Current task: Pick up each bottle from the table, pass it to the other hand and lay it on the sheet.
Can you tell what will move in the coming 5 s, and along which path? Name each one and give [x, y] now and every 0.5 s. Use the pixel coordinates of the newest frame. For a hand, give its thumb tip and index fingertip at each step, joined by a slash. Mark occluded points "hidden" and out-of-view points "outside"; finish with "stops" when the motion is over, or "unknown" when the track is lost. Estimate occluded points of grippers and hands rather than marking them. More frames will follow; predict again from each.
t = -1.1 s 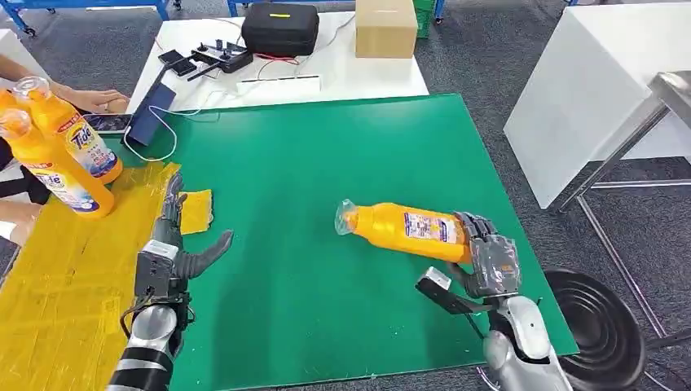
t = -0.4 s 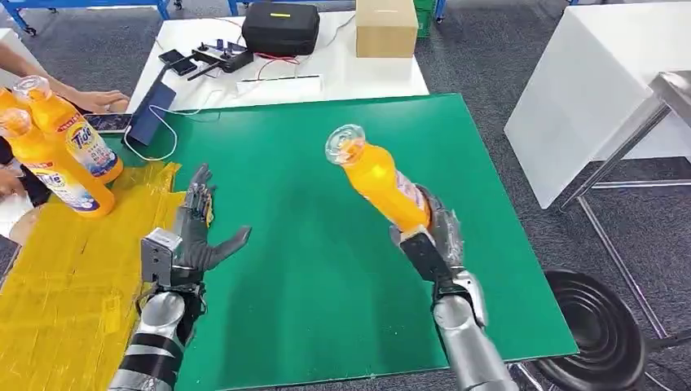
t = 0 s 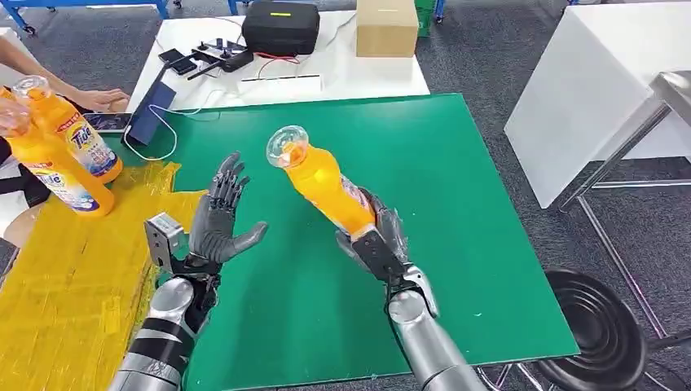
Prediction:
orange detergent bottle: [327, 188] [305, 187] [285, 185] [267, 184] [264, 185] [250, 194] [213, 217] [184, 230] [154, 243] [134, 251] [134, 251]
orange detergent bottle: [58, 170] [58, 143] [57, 109] [59, 84] [72, 107] stops
left robot hand: [266, 225]/[238, 153] [274, 221]/[252, 154] [284, 219]/[266, 156] [291, 216]/[278, 159] [289, 214]/[280, 170] [275, 219]/[264, 176] [239, 233]/[222, 186] [216, 243]/[196, 194] [194, 253]/[169, 201] [199, 261]/[167, 203] [258, 264]/[216, 192]
right robot hand: [338, 234]/[355, 188] [319, 236]/[335, 190] [301, 237]/[316, 190] [285, 238]/[300, 190] [282, 242]/[298, 191] [293, 243]/[317, 183] [321, 239]/[359, 170] [335, 236]/[378, 168] [349, 234]/[396, 166] [359, 237]/[408, 169] [359, 252]/[407, 184]
person's right hand: [13, 129]/[30, 114] [17, 120]/[39, 92] [11, 81]/[32, 61] [8, 51]/[29, 38] [20, 68]/[48, 58] [24, 71]/[52, 60] outside outside outside outside outside

